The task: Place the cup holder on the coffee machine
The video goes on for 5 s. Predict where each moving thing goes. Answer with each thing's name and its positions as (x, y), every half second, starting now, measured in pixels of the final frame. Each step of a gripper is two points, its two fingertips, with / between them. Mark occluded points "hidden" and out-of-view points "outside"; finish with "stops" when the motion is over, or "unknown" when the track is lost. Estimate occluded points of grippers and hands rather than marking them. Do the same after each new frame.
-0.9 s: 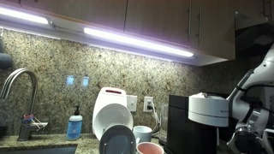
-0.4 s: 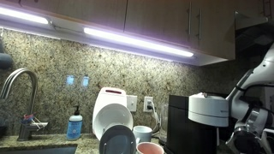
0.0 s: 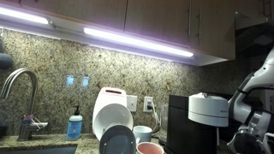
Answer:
gripper: outside outside outside outside/(231, 150) outside/(244, 152) outside outside outside outside outside outside

